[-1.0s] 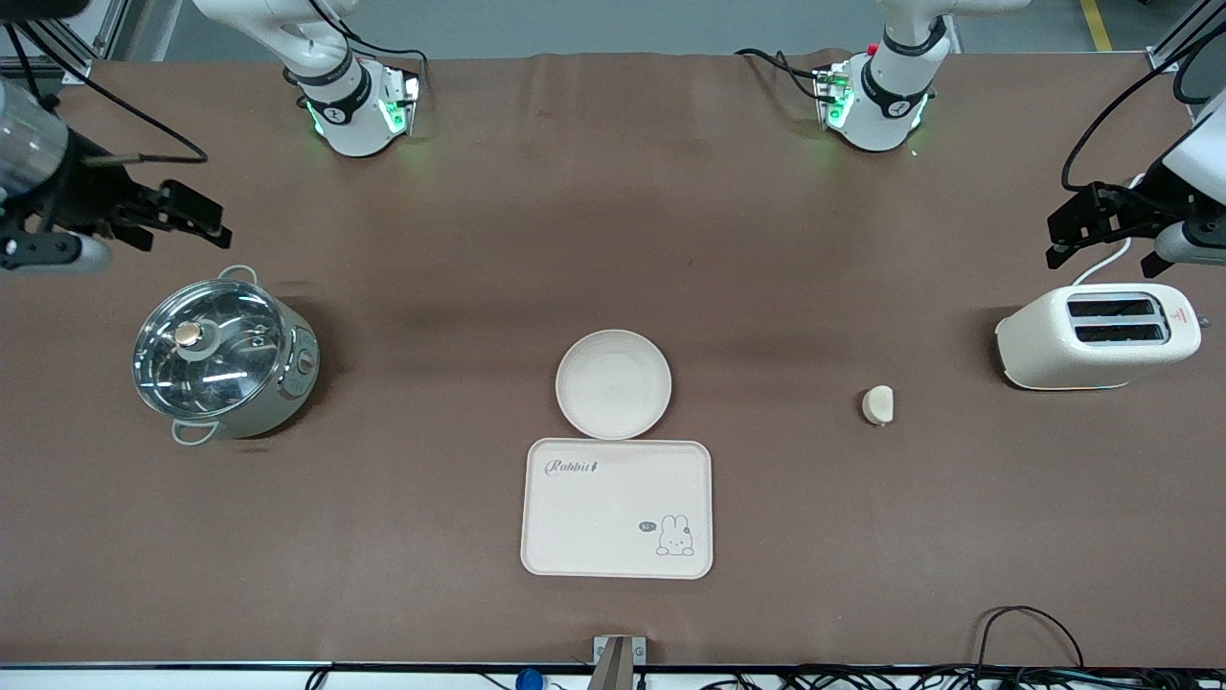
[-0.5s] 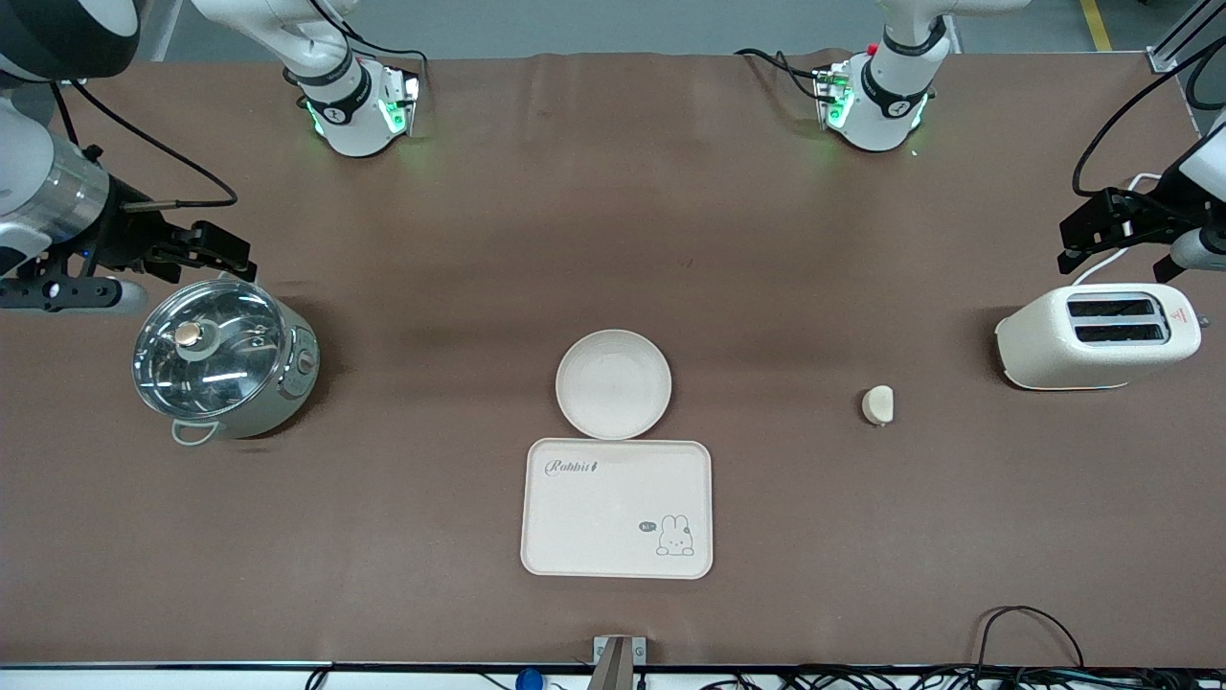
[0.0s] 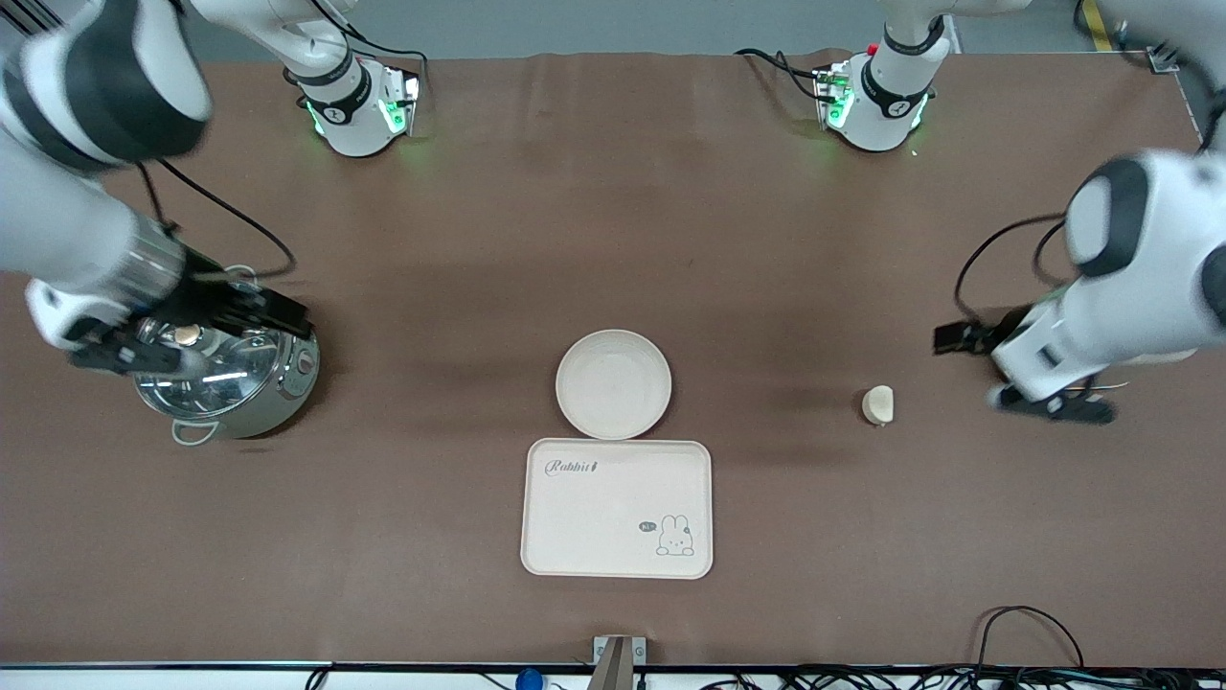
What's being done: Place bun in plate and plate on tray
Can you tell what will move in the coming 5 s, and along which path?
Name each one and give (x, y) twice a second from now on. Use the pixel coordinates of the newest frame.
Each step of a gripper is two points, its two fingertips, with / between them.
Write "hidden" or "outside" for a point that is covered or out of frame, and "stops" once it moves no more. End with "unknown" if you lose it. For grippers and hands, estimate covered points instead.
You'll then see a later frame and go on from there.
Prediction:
small white bun: (877, 404) (877, 404) (877, 404) (827, 407) (784, 410) hidden hidden hidden (647, 418) (636, 469) (636, 517)
round cream plate: (613, 383) (613, 383) (613, 383) (613, 383) (613, 383) (613, 383) (613, 383) (613, 389) (622, 408) (612, 462) (613, 508)
robot's left gripper: (939, 348)/(1003, 358) (858, 411)/(909, 419) (854, 404)/(900, 412) (863, 406)/(880, 410) (742, 405)/(753, 405) (665, 376)/(677, 374) (623, 381)/(643, 376) (601, 390)/(649, 379) (709, 415)/(766, 416) (923, 400)/(994, 407) (987, 293)/(1072, 300)
robot's right gripper: (244, 330)/(306, 332) (403, 395)/(453, 401) (497, 370)/(547, 374) (521, 373)/(569, 376) (538, 377)/(583, 381) (547, 383)/(576, 386) (552, 386)/(568, 388) (560, 390)/(565, 390) (567, 398)/(570, 398) (558, 445)/(561, 446) (558, 495)/(561, 496)

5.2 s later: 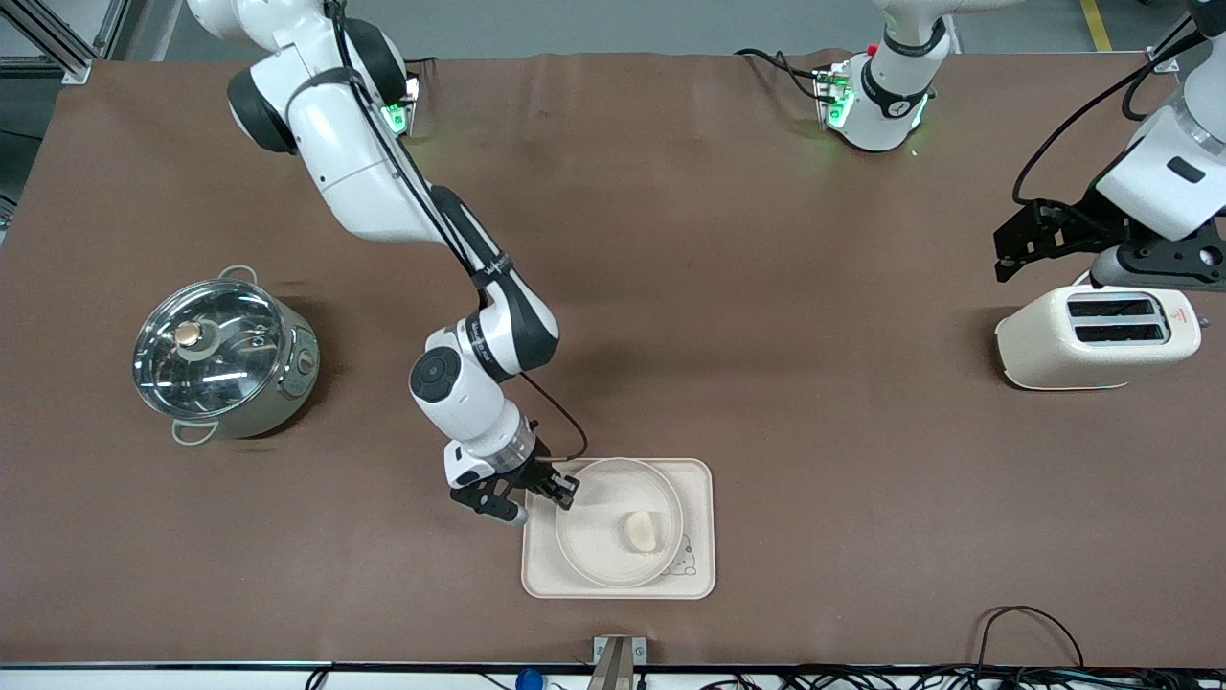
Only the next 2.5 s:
robot's left gripper: (1002, 275)/(1089, 281) (1016, 267)/(1104, 273) (1029, 269)/(1117, 274) stops
robot's right gripper: (565, 505)/(568, 506) (547, 516)/(560, 521) (518, 511)/(556, 527) (345, 458)/(401, 471) (115, 321)/(189, 327) (22, 215)/(103, 222)

